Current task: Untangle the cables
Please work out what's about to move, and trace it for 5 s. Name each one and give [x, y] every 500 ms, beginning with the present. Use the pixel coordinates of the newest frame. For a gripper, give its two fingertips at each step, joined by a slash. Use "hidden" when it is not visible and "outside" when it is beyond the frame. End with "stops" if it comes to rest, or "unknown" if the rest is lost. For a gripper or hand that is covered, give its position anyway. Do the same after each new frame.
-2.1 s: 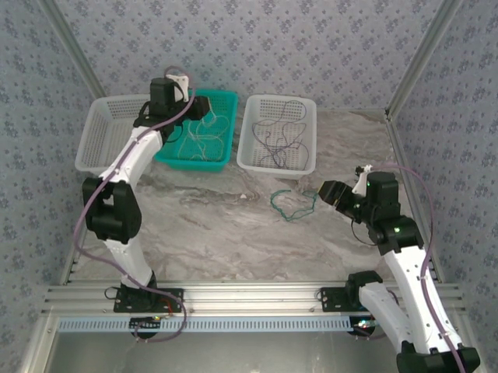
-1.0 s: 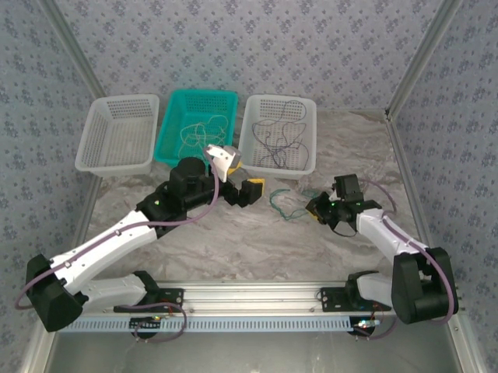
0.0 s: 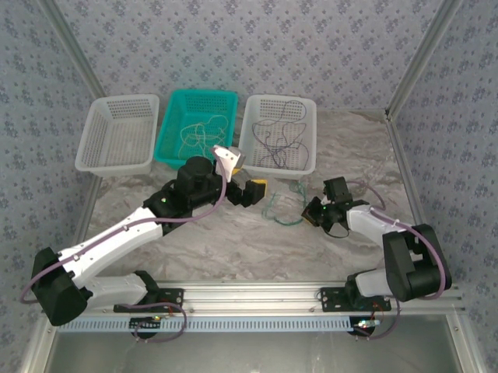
green cable: [286, 207] [283, 204] [282, 204] [282, 204] [282, 205] [282, 208] [282, 210] [281, 212] [280, 212] [276, 208] [272, 203]
green cable: [291, 204] [289, 200] [289, 200] [289, 200] [288, 201] [287, 205] [286, 208] [286, 211] [286, 211] [301, 211] [320, 212]
robot's left gripper: [243, 166]/[265, 182] [235, 182]/[258, 187] [251, 201]/[263, 201] [255, 200]/[265, 198] [259, 194]/[267, 192] [265, 196]/[268, 194] [264, 202]/[264, 202] [269, 201]/[269, 201] [269, 199]/[269, 199] [268, 199]/[268, 199] [242, 194]/[242, 193]
robot's right gripper: [303, 216]/[304, 216] [302, 208]/[302, 208] [303, 207]/[303, 207] [303, 207]/[304, 207] [304, 207]/[304, 207] [304, 208]/[305, 208] [304, 209]/[308, 211] [299, 199]/[306, 200] [266, 218]/[270, 218] [259, 219]/[260, 219] [291, 195]/[291, 195]

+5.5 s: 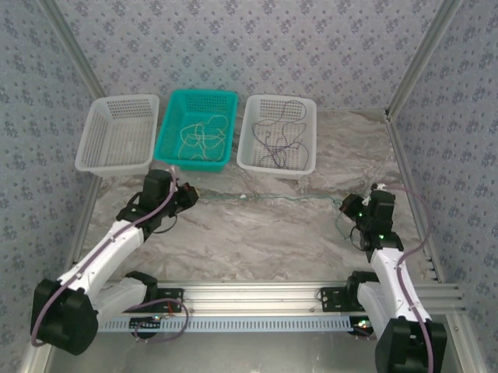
green cable: [267, 197] [226, 190] [204, 136] [126, 98] [115, 124] [113, 139] [112, 145] stops
green cable: [338, 212] [355, 218] [354, 219] [352, 216] [352, 211] [340, 204] [320, 191] [308, 180] [303, 176] [302, 176] [276, 160]
robot's left gripper: [194, 193]/[195, 193] [165, 177]/[165, 177] [140, 117]/[140, 117] [71, 94]/[72, 94] [55, 114]/[63, 105] [85, 120]/[96, 105] [227, 141]/[237, 140] [291, 191]/[303, 197] [281, 174]/[291, 176] [293, 173]/[302, 180] [278, 174]/[279, 174]
robot's right gripper: [348, 198]/[348, 198] [375, 197]/[375, 197] [366, 194]/[366, 194] [365, 192]/[365, 193] [367, 188]/[367, 189] [357, 186]/[357, 186] [316, 162]/[317, 162] [306, 152]/[306, 152] [308, 151]/[308, 151] [310, 150]/[310, 150] [329, 156]/[329, 156]

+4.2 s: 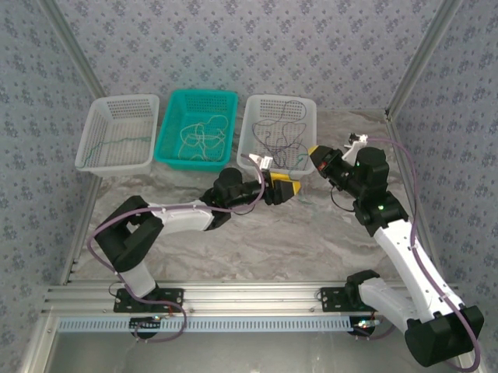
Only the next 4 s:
green cable: [300, 175] [302, 176] [249, 144] [183, 104] [157, 110] [142, 127] [129, 142] stops
robot's left gripper: [289, 178]/[298, 183] [295, 172]/[300, 174] [269, 169]/[269, 169] [170, 123]/[171, 123] [107, 117]/[108, 116] [104, 130]/[112, 122] [175, 162]/[193, 159] [148, 187]/[177, 184] [138, 188]/[164, 184]
robot's right gripper: [310, 150]/[310, 150] [310, 150]/[310, 150] [320, 160]/[320, 160] [311, 151]/[324, 160] [310, 163]/[325, 171] [313, 163]/[329, 171] [325, 164]/[345, 171] [347, 187]/[372, 195] [339, 182]/[366, 186]

